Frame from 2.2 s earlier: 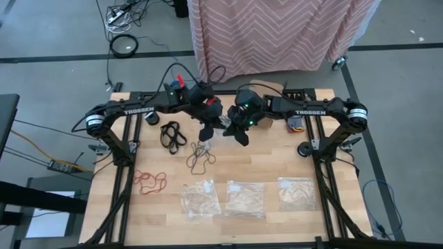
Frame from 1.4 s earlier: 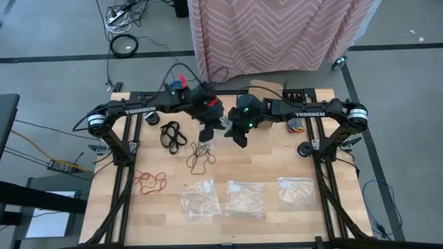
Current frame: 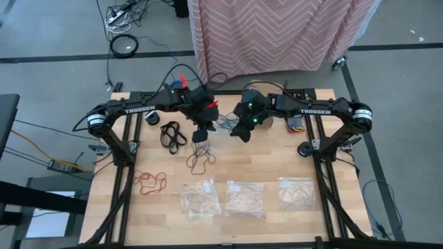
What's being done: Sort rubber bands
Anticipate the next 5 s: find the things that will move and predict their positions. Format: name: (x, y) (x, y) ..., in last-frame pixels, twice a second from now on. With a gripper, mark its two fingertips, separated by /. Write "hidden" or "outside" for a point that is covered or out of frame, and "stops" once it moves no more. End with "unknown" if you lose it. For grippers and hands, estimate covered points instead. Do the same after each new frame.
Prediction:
robot's left gripper: (215, 130)/(215, 130) (220, 128)/(220, 128) (221, 126)/(221, 126) (215, 130)/(215, 130) (215, 130)/(215, 130) (217, 130)/(217, 130) (220, 129)/(220, 129) (223, 125)/(223, 125) (225, 129)/(225, 129) (227, 134)/(227, 134) (226, 138)/(226, 138)
robot's right gripper: (231, 135)/(232, 133) (231, 128)/(231, 128) (227, 132)/(227, 130) (228, 129)/(228, 128) (227, 133)/(227, 133) (228, 132)/(228, 132) (228, 131)/(228, 131) (222, 131)/(223, 128) (222, 133)/(223, 127) (221, 135)/(222, 129) (216, 135)/(217, 130)

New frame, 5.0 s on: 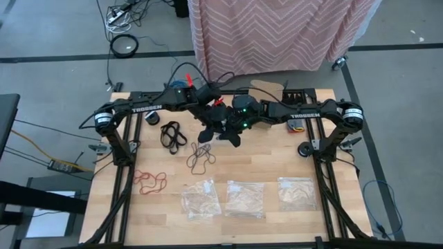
clear plastic zip bag: (213, 135) (207, 132) (208, 133) (207, 136) (204, 133) (206, 133) stops
robot's left gripper: (226, 138)/(226, 138) (217, 131)/(217, 131) (214, 129)/(214, 129) (208, 128)/(208, 128) (203, 125)/(203, 125) stops
robot's right gripper: (216, 135)/(217, 130) (215, 135)/(216, 130) (218, 137)/(219, 132) (229, 132)/(231, 127) (232, 125)/(235, 122) (236, 122)/(236, 122) (236, 119)/(236, 116) (237, 123)/(237, 120) (234, 121)/(234, 121) (233, 119)/(234, 114) (236, 123)/(236, 119)

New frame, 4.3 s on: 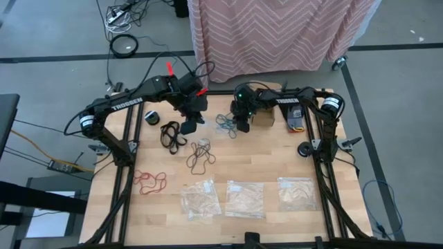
clear plastic zip bag: (207, 132) (207, 132) (208, 132) (211, 130) (217, 127) (223, 124) (224, 124) (219, 127) (218, 127) (215, 128) (212, 130)
gray rubber band: (226, 120) (226, 120) (226, 120) (230, 118) (235, 114) (240, 111) (236, 111) (252, 118) (242, 144) stops
robot's left gripper: (203, 123)/(203, 123) (203, 123)/(203, 123) (203, 123)/(203, 123) (208, 117)/(208, 117) (214, 112)/(214, 112) (215, 115)/(215, 115) (215, 115)/(215, 115) (211, 118)/(211, 118) (209, 120)/(209, 120) (205, 122)/(205, 122) (205, 122)/(205, 122)
robot's right gripper: (233, 122)/(233, 119) (235, 121)/(235, 117) (235, 120)/(235, 120) (238, 102)/(238, 101) (247, 94)/(247, 94) (241, 99)/(241, 99) (239, 100)/(239, 100) (253, 117)/(253, 116) (254, 123)/(256, 120) (249, 142)/(250, 140) (249, 132)/(251, 131)

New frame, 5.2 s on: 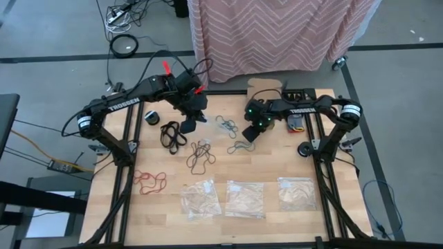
clear plastic zip bag: (211, 130) (212, 130) (212, 130) (213, 129) (213, 130) (213, 130) (215, 129) (217, 129) (217, 129) (221, 128) (222, 128)
gray rubber band: (242, 147) (243, 139) (245, 132) (246, 127) (245, 127) (246, 153) stops
teal rubber band: (228, 126) (228, 126) (228, 126) (228, 126) (228, 126) (228, 126) (228, 126) (228, 123) (227, 120) (227, 118) (226, 114)
robot's right gripper: (250, 136)/(253, 134) (252, 142)/(253, 140) (247, 128)/(247, 128) (245, 107)/(245, 107) (245, 112)/(245, 112) (242, 119)/(242, 119) (234, 119)/(234, 119) (232, 114)/(232, 114) (230, 109)/(230, 109) (230, 108)/(230, 108) (229, 103)/(229, 103)

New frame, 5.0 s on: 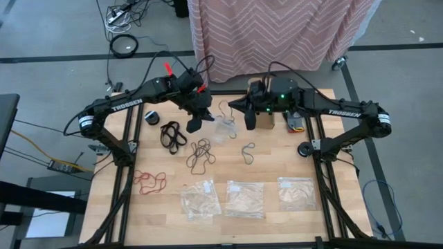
teal rubber band: (226, 114) (229, 118) (231, 120) (233, 123) (228, 125) stops
robot's right gripper: (229, 103)/(229, 103) (230, 107)/(230, 107) (235, 115)/(235, 115) (239, 119)/(239, 119) (235, 124)/(235, 123) (233, 122)/(234, 116) (253, 110)/(256, 106) (253, 115)/(256, 112) (260, 124)/(263, 120) (264, 128)/(267, 124) (262, 125)/(262, 125)

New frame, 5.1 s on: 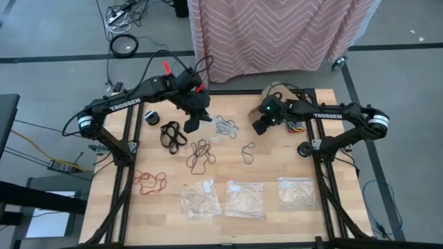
gray rubber band: (248, 154) (248, 154) (248, 154) (248, 154) (248, 154) (248, 154) (248, 154) (248, 154) (248, 147) (248, 118) (238, 116)
small cardboard box: (271, 106) (306, 95) (311, 99) (311, 102) (310, 105) (309, 106) (309, 108) stops
robot's right gripper: (260, 120)/(260, 120) (281, 108)/(281, 108) (285, 114)/(285, 114) (281, 118)/(285, 116) (281, 112)/(286, 110) (272, 108)/(277, 107) (259, 130)/(262, 128) (251, 148)/(254, 145) (251, 142)/(251, 142) (250, 115)/(250, 115) (238, 104)/(238, 104)

